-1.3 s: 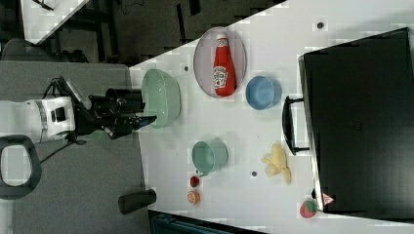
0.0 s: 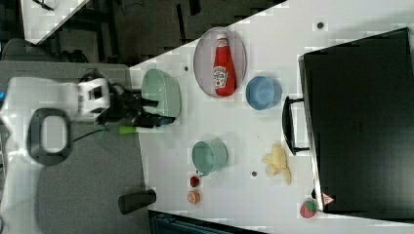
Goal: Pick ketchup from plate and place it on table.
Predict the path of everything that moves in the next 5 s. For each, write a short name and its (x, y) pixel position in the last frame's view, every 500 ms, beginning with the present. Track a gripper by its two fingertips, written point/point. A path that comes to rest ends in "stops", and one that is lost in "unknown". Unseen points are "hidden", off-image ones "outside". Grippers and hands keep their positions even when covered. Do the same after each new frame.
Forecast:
red ketchup bottle: (224, 68) (224, 68) (224, 68) (224, 67) (223, 66) (220, 62) (201, 60) (171, 59) (188, 81) (216, 109) (241, 122)
robot gripper: (175, 120)/(158, 103) (197, 101)/(184, 92) (219, 82)/(209, 81) (230, 78)/(217, 79) (237, 78)/(218, 80) (235, 74)/(215, 77) (217, 73)/(196, 76) (188, 75)/(164, 78) (203, 99)/(180, 100) (230, 128)/(207, 127) (247, 142)/(230, 139)

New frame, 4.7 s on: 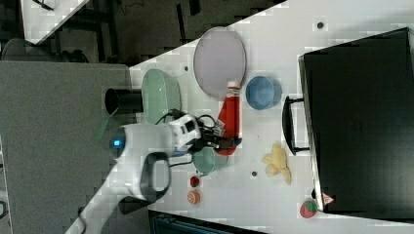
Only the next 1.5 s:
red ketchup bottle: (228, 122) (245, 121) (237, 116) (230, 112)
robot gripper: (241, 140)/(219, 139) (243, 142)/(227, 136) (209, 135)/(192, 124) (176, 128)/(156, 112)

